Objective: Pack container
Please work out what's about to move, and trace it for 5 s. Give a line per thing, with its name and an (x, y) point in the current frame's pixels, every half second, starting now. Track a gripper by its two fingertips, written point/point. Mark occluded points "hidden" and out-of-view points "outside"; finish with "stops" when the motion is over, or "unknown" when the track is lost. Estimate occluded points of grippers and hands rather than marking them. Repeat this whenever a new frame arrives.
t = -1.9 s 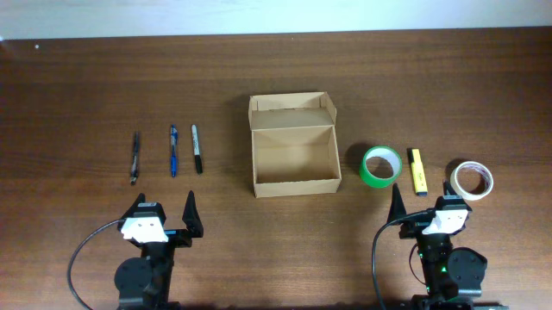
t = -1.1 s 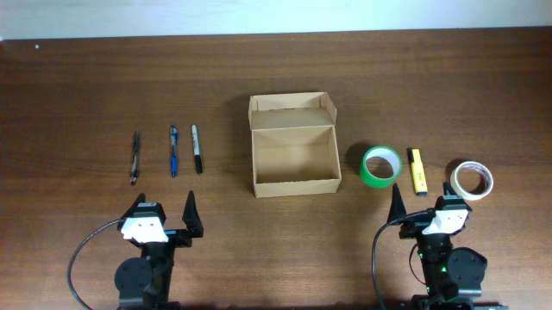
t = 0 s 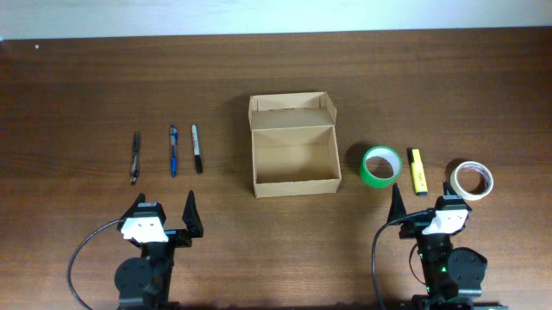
robot's left gripper: (145, 195)/(190, 193) (145, 195)/(190, 193) (145, 195)/(191, 193) (146, 186)/(194, 190) (149, 183)/(203, 200) (139, 178)/(198, 194) (111, 140)/(183, 168) (141, 86)/(201, 106) (80, 87)/(162, 114) (83, 86)/(163, 111) (84, 90)/(164, 115)
robot's right gripper: (398, 186)/(444, 184) (398, 186)/(444, 184) (397, 186)/(441, 184) (384, 211)/(423, 199) (387, 288)/(430, 264) (396, 268)/(442, 248) (418, 182)/(474, 161) (425, 129)/(479, 130) (392, 129)/(436, 134) (384, 135)/(425, 142) (384, 138)/(424, 143)

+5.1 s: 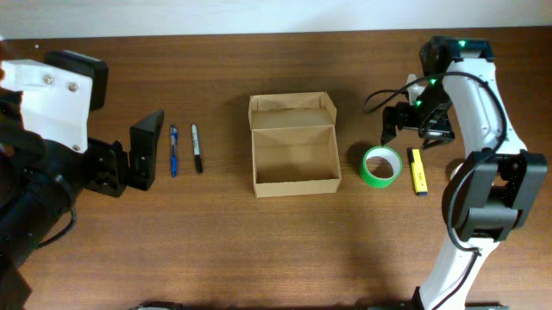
green tape roll: (380, 166) (380, 166) (384, 150) (392, 121) (361, 118) (304, 141) (300, 141) (306, 144) (310, 161) stops
robot's left gripper: (84, 90)/(164, 115) (84, 91)/(164, 115) (84, 90)/(163, 114) (83, 88)/(163, 112) (82, 87)/(163, 112) (81, 95)/(161, 119) (79, 97)/(160, 122) stops
robot's right gripper: (384, 143)/(422, 147) (382, 168)/(415, 171) (390, 180)/(395, 180) (394, 165)/(394, 165) (392, 116)/(393, 116) (315, 140)/(316, 140) (318, 136)/(318, 135) (322, 139)/(322, 139) (327, 159)/(327, 159) (322, 159)/(330, 155) (319, 138)/(329, 133)

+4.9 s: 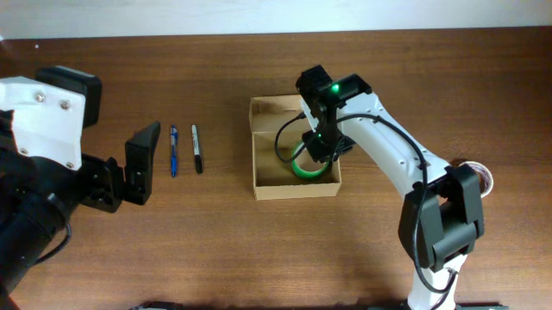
white masking tape roll: (472, 181) (472, 181) (472, 181) (472, 181) (472, 181) (472, 181) (472, 181) (472, 181) (473, 182) (479, 167) (483, 97)
robot's left gripper: (79, 101)/(160, 126) (68, 101)/(151, 123) (50, 95)/(138, 114) (49, 95)/(137, 113) (55, 108)/(140, 126) stops
robot's right gripper: (322, 157)/(331, 153) (398, 75)/(435, 71) (478, 140)/(513, 150) (452, 173)/(480, 187) (452, 167)/(476, 178) (450, 167)/(474, 177) (453, 174)/(462, 178) (453, 173)/(462, 177) (457, 175)/(457, 175) (464, 165)/(464, 165) (443, 69)/(444, 69)

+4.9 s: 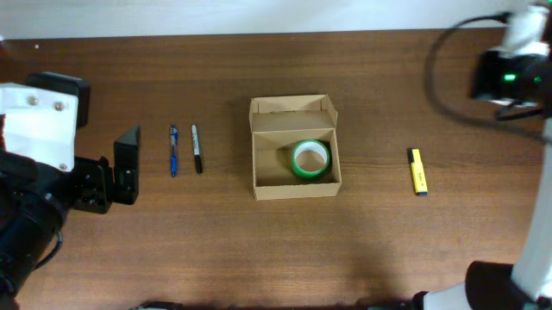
green tape roll: (310, 159) (310, 159) (307, 161) (299, 167) (295, 170) (295, 170) (295, 170) (295, 167) (296, 163) (299, 149) (302, 138)
white masking tape roll: (513, 93) (360, 115) (285, 137) (271, 152) (278, 144) (287, 142) (284, 157) (277, 175) (272, 187) (278, 176) (280, 167)
open cardboard box: (295, 148) (295, 148) (292, 150) (282, 157) (276, 161) (276, 161) (276, 161) (276, 161) (276, 159) (279, 147) (280, 138)
robot's right gripper: (480, 75)/(480, 75) (307, 106)/(307, 106) (270, 149)/(270, 149) (249, 170)/(250, 170) (265, 148)/(265, 148) (289, 143)/(290, 143) (276, 157)/(277, 156) (258, 191)/(258, 191) (255, 196)/(256, 196) (273, 182)/(273, 182) (264, 165)/(264, 165)

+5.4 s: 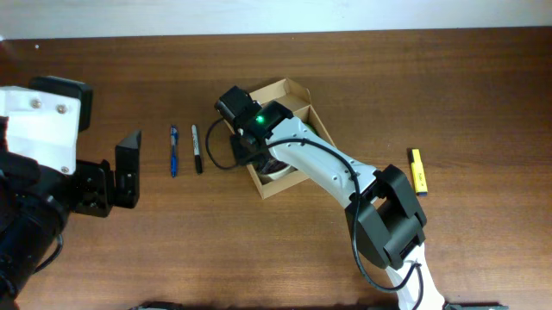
white masking tape roll: (274, 167) (266, 165) (260, 163) stops
robot's left gripper: (57, 118)/(141, 135) (57, 117)/(141, 134) (57, 117)/(141, 134) (57, 117)/(141, 134) (56, 111)/(139, 128) (75, 94)/(151, 110) (83, 89)/(156, 105) stops
robot's right gripper: (251, 154)/(254, 153) (240, 140)/(248, 138) (256, 127)/(279, 126) (267, 110)/(294, 107) (316, 100)/(363, 91) (432, 68)/(487, 79) (411, 158)/(454, 161) (400, 182)/(438, 179) (400, 186)/(437, 183) (417, 180)/(455, 181) (409, 183)/(444, 184)

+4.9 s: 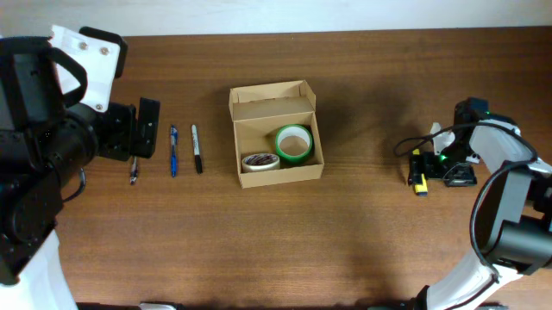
yellow highlighter: (417, 171) (417, 171) (417, 171) (416, 171) (413, 171) (409, 171) (402, 125) (326, 116) (296, 135) (280, 145) (273, 136)
robot's right gripper: (411, 182)/(447, 184) (410, 183)/(440, 183) (402, 181)/(432, 178) (403, 176)/(425, 174) (412, 173)/(414, 172) (411, 172)/(413, 172) (410, 116)/(411, 116) (316, 119)/(318, 118) (294, 140)/(295, 139) (278, 153)/(279, 151) (270, 134)/(271, 132)

